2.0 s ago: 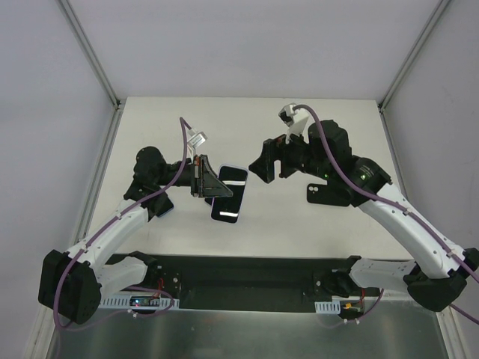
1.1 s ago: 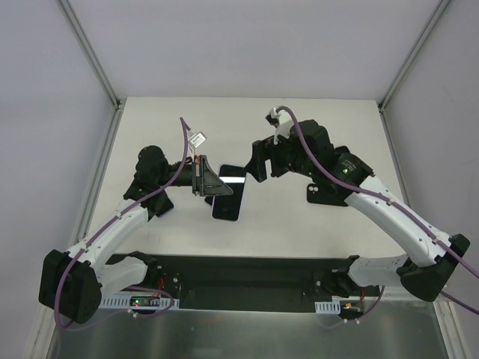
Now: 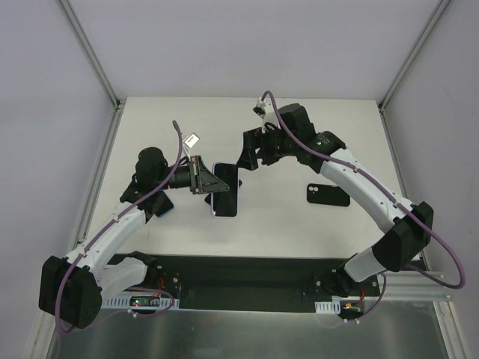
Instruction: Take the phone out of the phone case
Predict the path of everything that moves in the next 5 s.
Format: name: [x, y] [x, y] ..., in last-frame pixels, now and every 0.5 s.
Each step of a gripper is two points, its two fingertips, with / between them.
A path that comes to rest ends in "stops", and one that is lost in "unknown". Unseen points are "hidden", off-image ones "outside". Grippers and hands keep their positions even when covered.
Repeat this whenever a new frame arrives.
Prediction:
phone in lavender case: [225, 190] [224, 193] [224, 195] [225, 195] [225, 195] [225, 193] [222, 199] [224, 199] [229, 187] [231, 179] [230, 176]
robot's left gripper: [229, 186]/[230, 186] [228, 189]/[229, 189] [228, 192]/[228, 191] [228, 193]/[228, 192] [228, 192]/[228, 192] [228, 190]/[228, 189] [227, 188]/[228, 189] [224, 192]/[224, 193] [232, 172]/[232, 172] [233, 168]/[233, 168] [231, 166]/[231, 166]
robot's right gripper: [238, 164]/[256, 157] [233, 169]/[248, 167] [231, 171]/[242, 173] [231, 174]/[232, 175] [230, 173]/[230, 174] [229, 170]/[229, 170] [232, 163]/[231, 166] [251, 161]/[254, 169] [260, 167]/[268, 170] [244, 165]/[247, 168] [236, 154]/[236, 154]

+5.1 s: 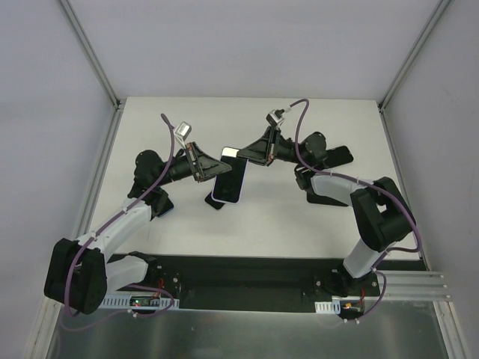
phone in lavender case: [230, 176] [228, 181] [225, 186] [220, 182] [215, 178] [214, 175] [213, 172] [211, 169] [210, 171] [209, 173] [209, 176]
robot's left gripper: [231, 166]/[231, 166] [233, 168]/[233, 166] [233, 170]/[233, 169] [222, 164]/[222, 164] [220, 162]/[220, 161] [220, 161]/[220, 161] [216, 156]/[216, 156] [214, 153]/[213, 153] [214, 161]/[212, 156] [214, 162]/[213, 159] [213, 161]/[213, 161]
robot's right gripper: [236, 154]/[236, 155] [230, 161]/[229, 162] [230, 159]/[229, 162] [242, 170]/[256, 168] [231, 205]/[253, 199] [226, 196]/[243, 193] [218, 186]/[223, 189] [215, 186]/[215, 187] stops

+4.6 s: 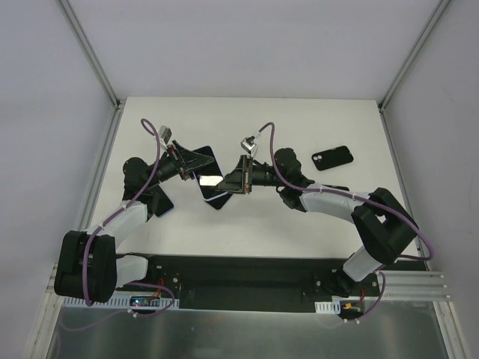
phone in lavender case: [209, 173] [209, 177] [209, 180] [208, 180] [208, 180] [206, 179] [204, 178] [202, 178] [200, 177] [200, 175] [202, 170]
robot's left gripper: [214, 162]/[213, 159] [213, 161]/[212, 160] [213, 168]/[213, 168] [214, 169]/[214, 169] [213, 168]/[213, 168] [209, 166]/[209, 165] [208, 167]/[208, 166] [207, 167]/[207, 166] [204, 167]/[205, 166] [203, 165]/[203, 164] [208, 164]/[209, 164]
robot's right gripper: [215, 188]/[215, 188] [215, 185]/[215, 186] [229, 173]/[240, 178] [227, 196]/[246, 192] [227, 194]/[248, 189] [222, 189]/[245, 183] [225, 188]/[247, 182] [223, 188]/[246, 181] [221, 187]/[243, 180] [220, 187]/[239, 182] [226, 193]/[233, 193]

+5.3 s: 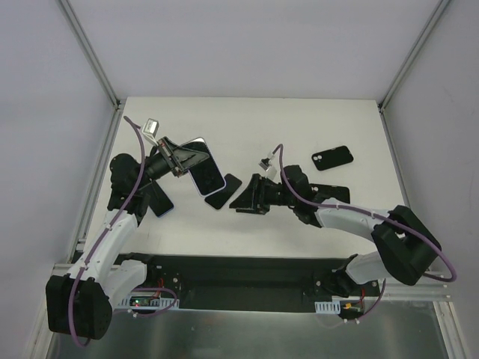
phone in lavender case: [203, 167] [203, 165] [200, 163] [199, 165] [198, 165] [195, 163] [192, 163] [188, 165] [187, 167] stops
robot's left gripper: [207, 153]/[207, 153] [207, 151]/[207, 151] [204, 149]/[204, 149] [202, 152]/[202, 151] [202, 152]/[202, 152] [199, 150]/[199, 150] [198, 150]/[197, 149] [195, 151]/[194, 151] [193, 153]/[192, 152] stops
robot's right gripper: [230, 205]/[236, 209] [226, 187]/[230, 189] [220, 177]/[221, 180] [226, 173]/[227, 176] [216, 179]/[217, 180] [214, 180]/[214, 180] [207, 182]/[207, 182] [207, 185]/[206, 185] stops

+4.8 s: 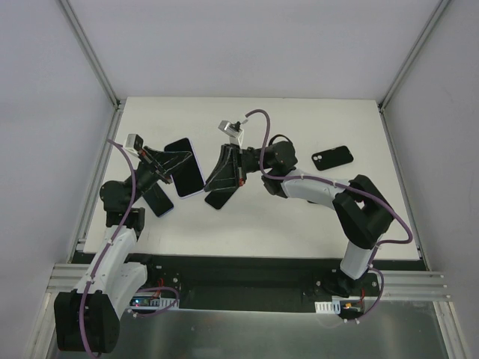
phone in lavender case: [185, 168] [185, 172] [190, 174] [194, 184] [197, 191] [198, 188] [201, 181] [204, 175] [206, 170] stops
robot's left gripper: [191, 153]/[190, 152] [191, 156]/[190, 155] [200, 160]/[200, 159] [209, 180]/[209, 180] [209, 182]/[209, 182] [209, 181]/[209, 181] [209, 180]/[209, 180] [210, 183]/[209, 179] [210, 182]/[210, 181] [213, 178]/[212, 176] [213, 175]/[213, 175]
robot's right gripper: [204, 188]/[203, 188] [206, 183]/[206, 183] [221, 180]/[233, 170] [221, 161]/[227, 160] [216, 162]/[219, 164] [208, 178]/[209, 178] [207, 176]/[207, 176] [219, 160]/[219, 161] stops

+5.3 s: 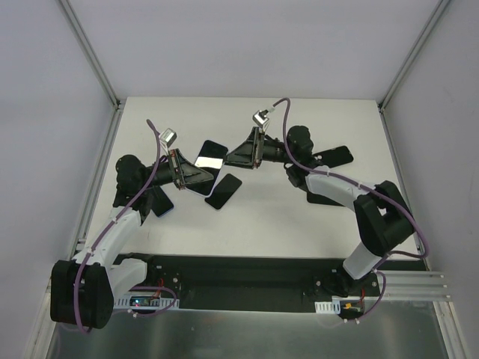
phone in lavender case: [207, 168] [207, 168] [207, 169] [206, 170] [206, 171] [206, 172] [206, 174] [206, 173] [205, 173] [199, 156] [192, 142]
robot's left gripper: [213, 175]/[213, 174] [212, 175]/[212, 175] [212, 176]/[212, 176] [212, 177]/[212, 176] [212, 178]/[212, 178] [211, 179]/[211, 179] [211, 180]/[211, 180] [211, 180]/[211, 180] [211, 180]/[211, 180] [209, 169]/[208, 169] [200, 154]/[200, 154]
robot's right gripper: [224, 159]/[224, 161] [231, 153]/[232, 155] [230, 151]/[234, 151] [229, 157]/[237, 155] [229, 156]/[238, 155] [222, 146]/[223, 148] [225, 151]/[224, 153] [225, 152]/[224, 154] [224, 154]/[224, 154] [219, 139]/[219, 139] [207, 114]/[206, 114]

